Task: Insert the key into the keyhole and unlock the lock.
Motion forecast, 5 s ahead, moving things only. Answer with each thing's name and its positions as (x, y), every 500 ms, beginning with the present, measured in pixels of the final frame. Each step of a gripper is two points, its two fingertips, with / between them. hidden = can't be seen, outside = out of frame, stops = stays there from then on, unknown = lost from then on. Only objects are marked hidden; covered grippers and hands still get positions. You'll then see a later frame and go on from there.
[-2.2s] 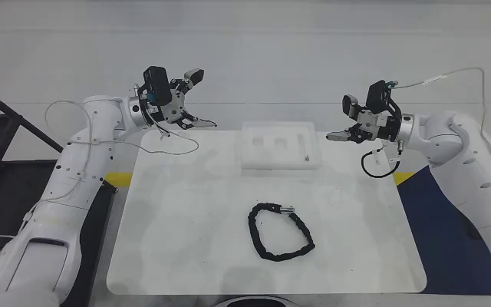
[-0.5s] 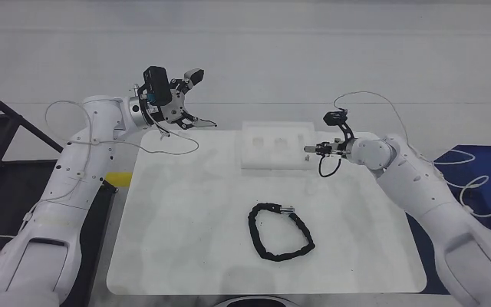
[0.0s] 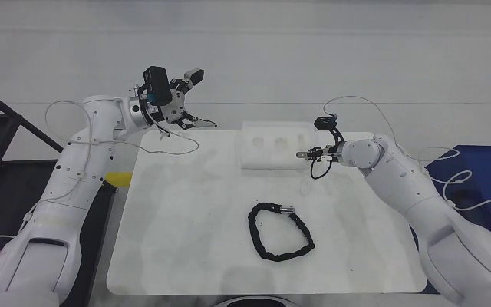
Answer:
small metal key: (307, 158) hidden hidden hidden hidden hidden hidden hidden hidden hidden (295, 150)
robot's right gripper: (295, 156)/(324, 154) (294, 156)/(322, 153) (287, 158)/(317, 153) (291, 159)/(311, 157) (296, 158)/(310, 157) (299, 160)/(309, 159) (305, 161)/(305, 161) (304, 157)/(305, 157) (312, 160)/(313, 160) (309, 156)/(309, 156) (295, 152)/(295, 152)

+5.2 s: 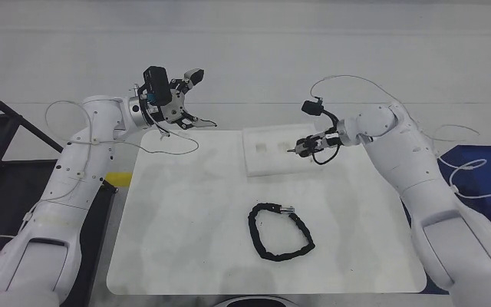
small metal key: (295, 150) (304, 152) (318, 143) stops
robot's left gripper: (203, 70)/(216, 127) (203, 70)/(216, 127) (203, 70)/(216, 127) (203, 70)/(216, 127) (242, 122)/(246, 171) (268, 163)/(262, 208) (276, 181)/(268, 223) (277, 181)/(268, 224) (293, 189)/(285, 232) (292, 191)/(283, 232) (292, 196)/(286, 227)
robot's right gripper: (294, 151)/(295, 151) (305, 155)/(305, 155) (322, 144)/(323, 144) stops

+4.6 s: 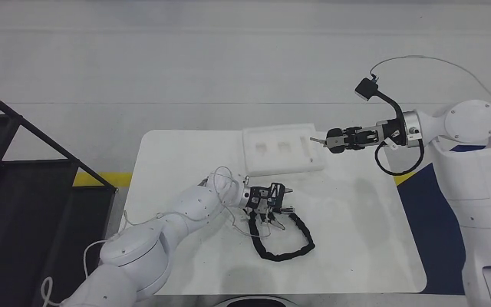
small metal key: (321, 142) (321, 142) (321, 142) (321, 142) (321, 142) (321, 142) (323, 151) (328, 176) (330, 181) stops
black chain lock: (281, 232) (281, 232) (281, 232) (281, 231) (281, 229) (284, 222) (285, 203) (279, 194) (280, 192) (282, 192) (288, 193)
robot's left gripper: (292, 190)/(284, 231) (292, 198)/(287, 225) (291, 201)/(287, 222) (290, 204)/(287, 219) (290, 207)/(290, 210) (301, 191)/(301, 195) (295, 178)/(295, 182) (285, 174)/(284, 179) (289, 172)/(289, 176) (289, 172)/(289, 176) (305, 176)/(304, 181)
robot's right gripper: (324, 144)/(324, 144) (324, 144)/(324, 144) (324, 144)/(324, 144) (324, 144)/(324, 144) (324, 144)/(324, 144) (324, 144)/(324, 144) (325, 153)/(325, 153) (330, 180)/(330, 180) (342, 181)/(342, 181) (340, 182)/(340, 182) (334, 184)/(334, 184)

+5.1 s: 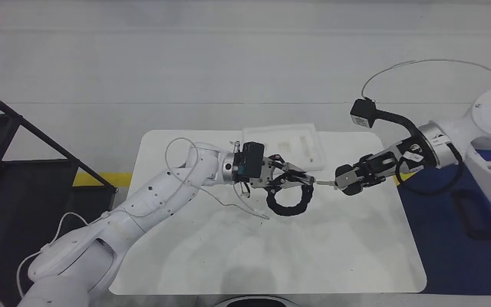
small metal key: (331, 183) (334, 184) (336, 184) (337, 183) (338, 183) (338, 183) (338, 182) (339, 180) stops
black chain lock: (290, 194) (295, 194) (298, 195) (300, 196) (301, 196) (302, 196) (302, 195) (302, 193) stops
robot's left gripper: (308, 177)/(307, 181) (314, 177)/(313, 181) (317, 178)/(316, 183) (319, 179)/(318, 184) (320, 179)/(319, 183) (321, 180)/(320, 184) (322, 180)/(322, 184) (321, 174)/(321, 179) stops
robot's right gripper: (334, 185)/(334, 185) (336, 187)/(336, 187) (338, 186)/(338, 186) (339, 184)/(339, 184) (338, 184)/(339, 184) (338, 183)/(338, 183) (336, 182)/(337, 182) (336, 179)/(336, 179) (334, 177)/(334, 177) stops

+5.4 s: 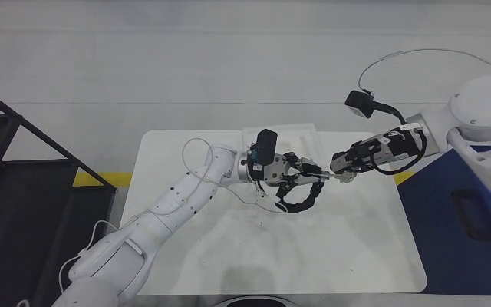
small metal key: (340, 177) (326, 160) (308, 136) (304, 138) (305, 137) (309, 138) (311, 142) (311, 145) (311, 149) (311, 151) (313, 152)
black chain lock: (301, 190) (295, 182) (279, 166) (275, 167) (275, 166) (279, 166) (279, 169) (280, 172) (280, 175) (281, 177) (284, 178)
robot's left gripper: (322, 172)/(322, 176) (310, 158)/(310, 163) (291, 142)/(292, 146) (288, 145)/(288, 149) (288, 142)/(289, 145) (294, 142)/(295, 146) (296, 143)/(296, 147) (298, 150)/(298, 154) (296, 152)/(296, 156) (298, 154)/(298, 157) (300, 155)/(300, 158)
robot's right gripper: (328, 169)/(330, 169) (334, 156)/(346, 154) (332, 157)/(345, 145) (330, 159)/(337, 143) (321, 176)/(330, 123) (309, 186)/(317, 129) (305, 191)/(310, 135) (320, 181)/(324, 124) (314, 164)/(315, 135) (309, 160)/(310, 139) (309, 152)/(309, 151)

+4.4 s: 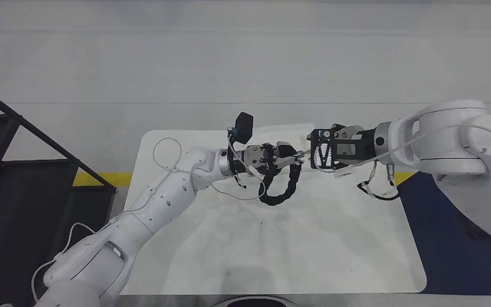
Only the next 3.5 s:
small metal key: (311, 151) (313, 152) (312, 152) (311, 153) (296, 175) (286, 195) (281, 201) (281, 202)
black chain lock: (281, 177) (283, 178) (285, 182) (286, 188) (276, 198) (271, 202) stops
robot's left gripper: (297, 153)/(297, 157) (300, 155)/(300, 158) (300, 158)/(300, 161) (298, 158)/(298, 161) (284, 176)/(285, 179) (273, 194)/(273, 198) (264, 146)/(269, 184) (218, 94)/(227, 145)
robot's right gripper: (310, 162)/(310, 138) (310, 151)/(310, 149) (306, 153)/(306, 152) (304, 148)/(304, 147) (326, 153)/(333, 115) (330, 154)/(337, 113) (327, 155)/(329, 117) (327, 127)/(334, 90)

